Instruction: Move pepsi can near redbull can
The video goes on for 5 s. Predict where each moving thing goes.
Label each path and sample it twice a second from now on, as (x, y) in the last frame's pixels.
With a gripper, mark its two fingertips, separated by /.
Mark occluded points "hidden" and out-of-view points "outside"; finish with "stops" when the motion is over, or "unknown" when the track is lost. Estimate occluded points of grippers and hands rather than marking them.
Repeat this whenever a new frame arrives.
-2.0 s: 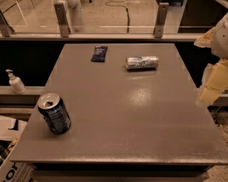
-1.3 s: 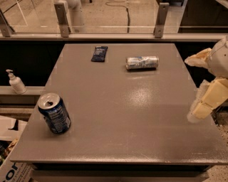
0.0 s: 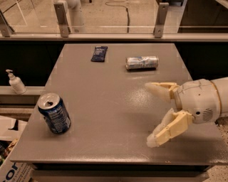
blue pepsi can: (55, 113) (55, 113) (55, 113) (55, 113) (55, 113) (55, 113) (55, 113) (55, 113) (55, 113) (53, 114) (50, 116)
white gripper with yellow fingers: (146, 86)/(149, 144) (143, 84)/(147, 143) (141, 83)/(142, 142) (132, 82)/(128, 142) (114, 82)/(102, 144) (102, 82)/(84, 146) (98, 87)/(79, 152) (91, 96)/(70, 162) (80, 100)/(56, 165) (67, 100)/(40, 162) (52, 98)/(26, 151)

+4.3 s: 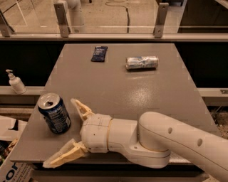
blue pepsi can: (55, 113) (51, 115) (49, 117) (49, 120) (53, 117) (73, 107) (102, 97) (116, 92) (130, 87) (143, 80) (154, 72)
white gripper with yellow fingers: (72, 100)/(45, 165) (57, 99)/(31, 155) (51, 101)/(29, 144) (49, 105)/(34, 134) (54, 103)/(40, 125) (76, 95)/(60, 115) (107, 86)/(90, 103) (122, 81)/(105, 98) (137, 76)/(119, 93) (150, 71)/(133, 86) (160, 64)/(143, 75)

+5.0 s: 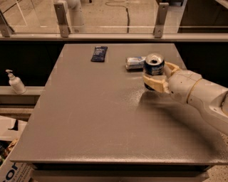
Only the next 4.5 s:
blue pepsi can: (154, 72) (157, 65) (157, 63) (157, 62) (157, 63) (156, 63) (156, 63) (155, 63) stops
white gripper with yellow fingers: (160, 64)/(143, 75) (163, 58)/(146, 68) (163, 55)/(147, 65) (163, 55)/(147, 64) (162, 56)/(146, 64) (162, 57)/(146, 64) (162, 57)/(146, 64) (168, 57)/(141, 72) (173, 57)/(136, 79) (177, 55)/(139, 79)

